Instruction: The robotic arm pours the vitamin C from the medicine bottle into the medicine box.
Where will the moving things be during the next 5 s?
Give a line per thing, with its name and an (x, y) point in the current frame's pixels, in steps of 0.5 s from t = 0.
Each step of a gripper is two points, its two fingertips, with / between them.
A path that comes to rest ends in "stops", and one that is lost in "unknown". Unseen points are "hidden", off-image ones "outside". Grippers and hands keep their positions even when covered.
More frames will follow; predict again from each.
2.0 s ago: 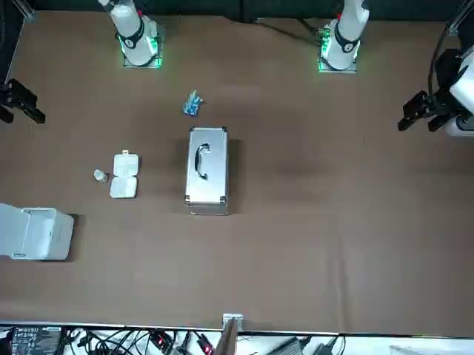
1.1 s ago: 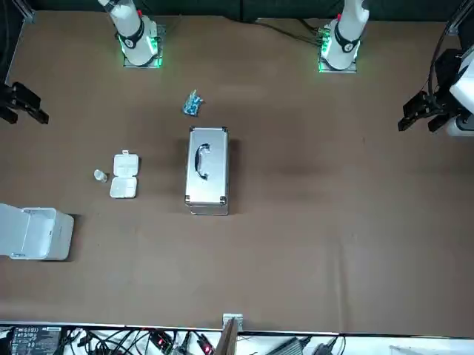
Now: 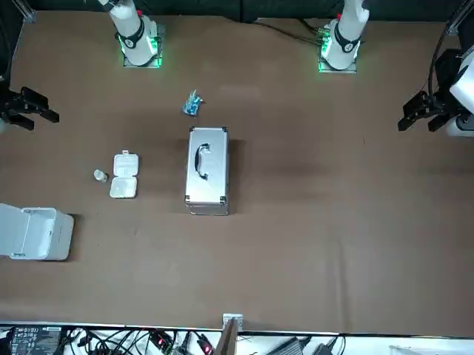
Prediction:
left gripper: (57, 119)/(32, 127) (62, 128)/(39, 142) (63, 138)/(44, 158) (69, 146)/(53, 170) (76, 158)/(62, 182) (82, 161)/(70, 185) (90, 158)/(79, 182) (97, 161)/(87, 184) (102, 162)/(91, 184) (104, 164)/(95, 186) (106, 166)/(98, 187)

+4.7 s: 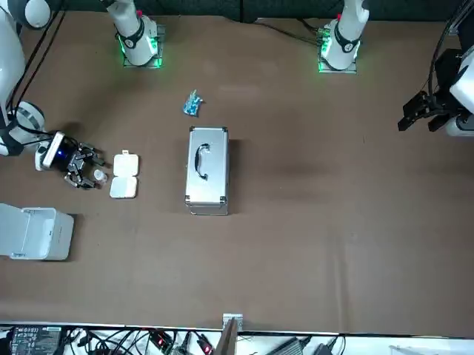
small white medicine bottle: (101, 176) (101, 176) (101, 176) (101, 176) (101, 176) (101, 177) (101, 178) (101, 179) (93, 181) (93, 186) (96, 188)
left gripper: (105, 164)/(96, 186) (107, 166)/(98, 187) (108, 169)/(100, 188) (108, 169)/(101, 189) (109, 171)/(104, 188) (109, 173)/(103, 186) (109, 174)/(103, 186) (108, 176)/(104, 188) (99, 175)/(96, 189) (98, 180)/(96, 193) (102, 182)/(98, 196)

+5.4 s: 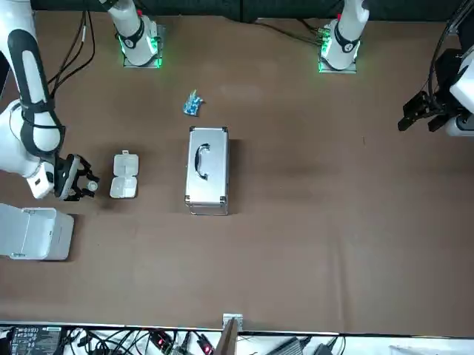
left gripper: (98, 180)/(93, 195) (99, 180)/(95, 195) (102, 178)/(98, 194) (103, 176)/(98, 192) (106, 175)/(99, 191) (113, 177)/(107, 192) (119, 178)/(112, 192) stops

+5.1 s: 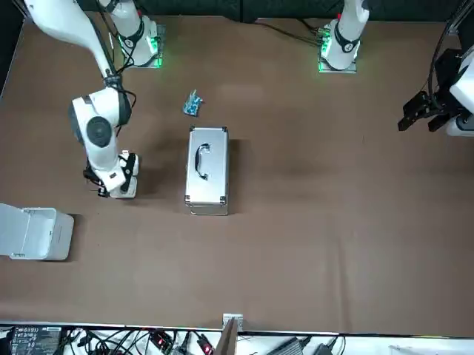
small white medicine bottle: hidden hidden (106, 183) (98, 181) (93, 177) (96, 173) (100, 173) (101, 174) (104, 173) (101, 176) (101, 176)
left gripper: (122, 179)/(115, 193) (115, 177)/(110, 192) (111, 177)/(106, 191) (105, 175)/(99, 190) (100, 172)/(94, 185) (103, 169)/(97, 182) (107, 170)/(100, 182) (108, 170)/(101, 183) (111, 169)/(105, 183) (105, 169)/(98, 187) (96, 164)/(88, 182)

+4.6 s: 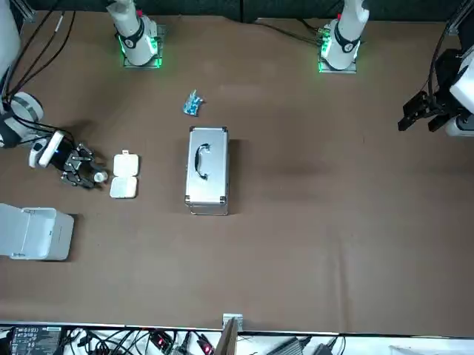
left gripper: (104, 169)/(96, 187) (94, 163)/(87, 180) (84, 156)/(77, 174) (80, 154)/(71, 170) (84, 157)/(73, 172) (82, 160)/(68, 170) (77, 155)/(62, 162) (73, 150)/(56, 153) (61, 138)/(41, 139) (54, 124)/(31, 126) (56, 112)/(33, 115)

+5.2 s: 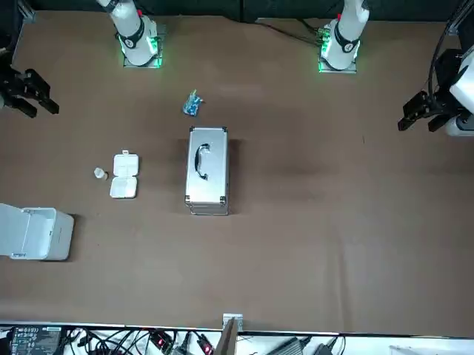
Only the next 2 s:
left gripper: (57, 111)/(35, 114) (57, 114)/(34, 117) (53, 118)/(30, 121) (51, 121)/(28, 122) (50, 122)/(27, 123)

